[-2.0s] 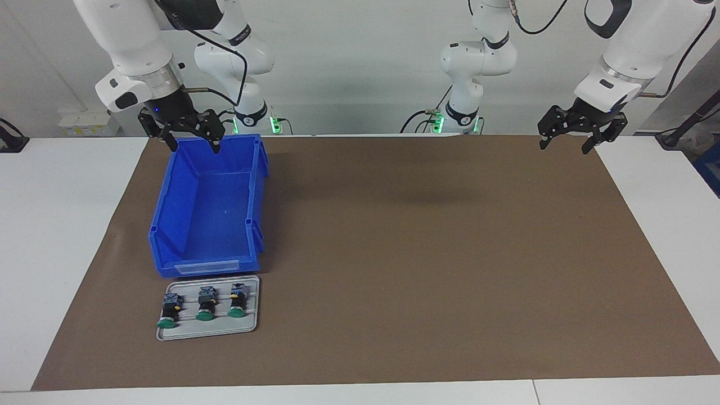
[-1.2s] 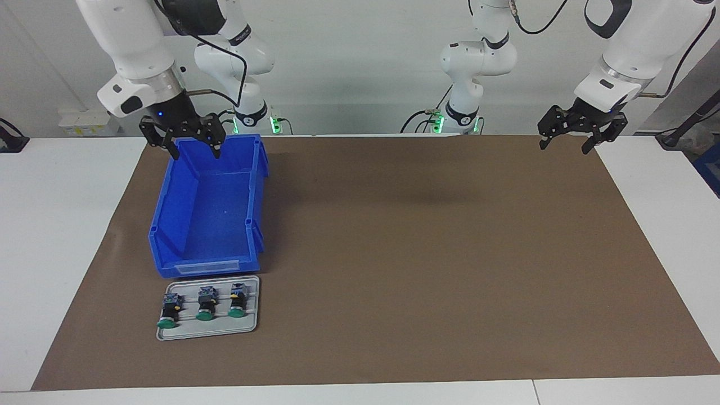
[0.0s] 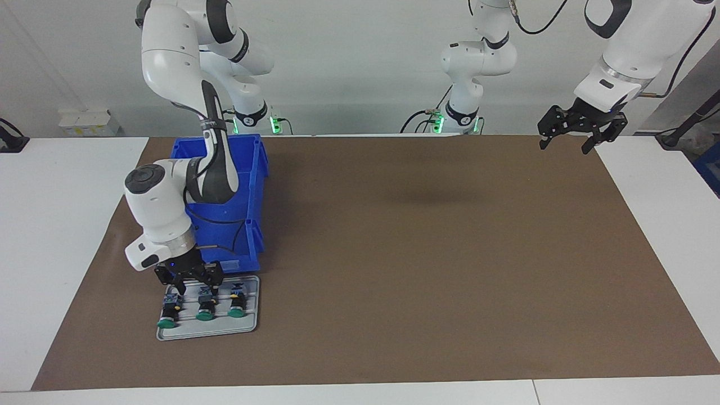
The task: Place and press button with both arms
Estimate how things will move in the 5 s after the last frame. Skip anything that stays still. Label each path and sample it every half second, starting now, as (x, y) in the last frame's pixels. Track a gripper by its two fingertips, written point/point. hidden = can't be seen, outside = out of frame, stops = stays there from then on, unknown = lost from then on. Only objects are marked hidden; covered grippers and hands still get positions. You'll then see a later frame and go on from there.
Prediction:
green-capped push button: (206, 303) (206, 303) (205, 303) (203, 287) (233, 269) (312, 245) (385, 233) (386, 241) stops
robot's left gripper: (545, 146)/(584, 150) (545, 146)/(584, 150) (545, 146)/(584, 150) (545, 146)/(584, 150) (545, 146)/(584, 150) (545, 146)/(584, 150) (545, 146)/(584, 150) (544, 146)/(584, 150) (543, 148)/(584, 155) (511, 152)/(547, 173) (467, 177)/(489, 202)
robot's right gripper: (184, 291)/(213, 292) (189, 305)/(216, 305) (198, 304)/(216, 305) (189, 300)/(205, 300) (244, 259)/(260, 264) (365, 224)/(376, 233) (387, 234)/(393, 244) (382, 234)/(391, 253) (313, 224)/(325, 251) (203, 200)/(233, 216) (192, 157)/(226, 162)

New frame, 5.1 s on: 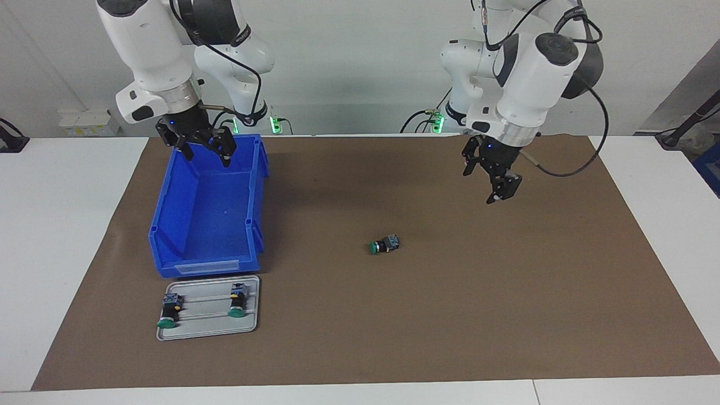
green-capped push button: (385, 244) (385, 244) (385, 244) (385, 244) (384, 244) (384, 243) (384, 243) (384, 244) (413, 239) (450, 231) (474, 238)
robot's left gripper: (456, 185)/(477, 211) (423, 209)/(439, 233) (395, 215)/(408, 239) (378, 228)/(390, 250) (376, 233)/(388, 255) (371, 236)/(381, 255) (374, 243)/(378, 251) (376, 242)/(381, 251) (413, 230)/(420, 239) (453, 227)/(460, 237) (464, 235)/(471, 245)

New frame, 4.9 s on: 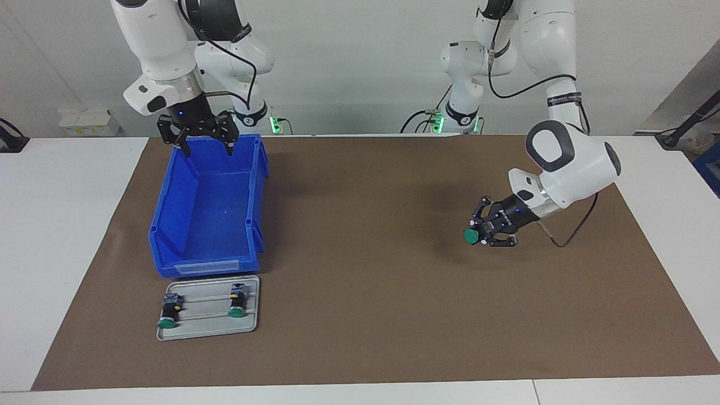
green-capped push button: (476, 237) (456, 240) (432, 242) (422, 235) (415, 227) stops
robot's left gripper: (466, 233)/(472, 244) (446, 238)/(453, 248) (422, 240)/(430, 249) (412, 235)/(420, 243) (407, 224)/(414, 232) (409, 222)/(417, 230) (410, 222)/(417, 230) (409, 218)/(420, 231) (413, 214)/(425, 229) (439, 213)/(450, 228) (465, 218)/(477, 234)

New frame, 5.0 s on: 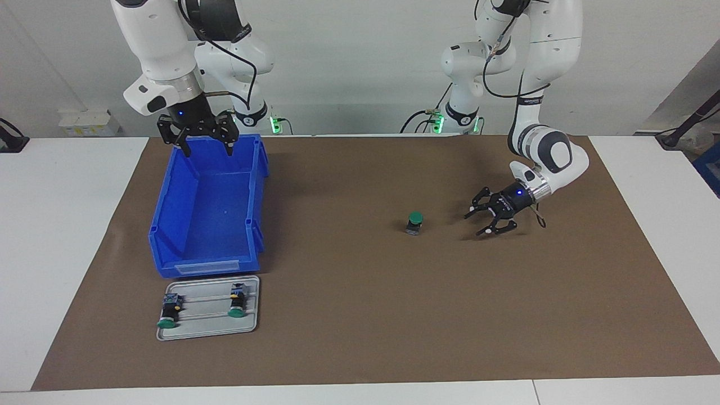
robot's left gripper: (465, 218)/(477, 234) (470, 215)/(481, 231) (469, 200)/(480, 216) (451, 199)/(462, 210) (443, 203)/(443, 203) (432, 205)/(432, 205) (421, 215)/(421, 215) (417, 218)/(417, 218) (417, 219)/(417, 219) (421, 213)/(421, 213) (445, 200)/(461, 203)

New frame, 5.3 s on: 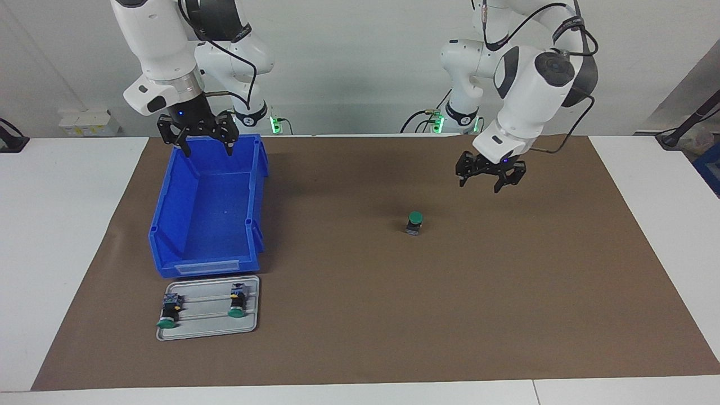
robot's left gripper: (461, 186)/(491, 191) (482, 175)/(517, 179) (520, 170)/(557, 171) (547, 155)/(587, 156) (544, 147)/(584, 148) stops

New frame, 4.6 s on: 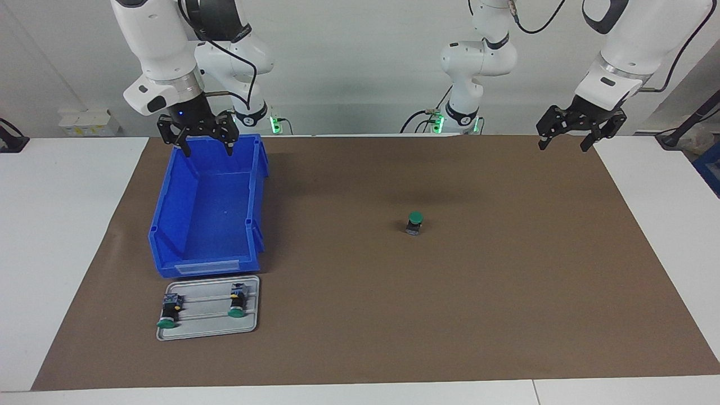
robot's right gripper: (190, 154)/(229, 153) (193, 154)/(232, 152) (283, 151)/(319, 147) (370, 173)/(403, 172) (396, 216)/(424, 217) (401, 230)/(429, 230) (404, 233)/(431, 233) (403, 235)/(428, 235) (403, 235)/(426, 236) stops

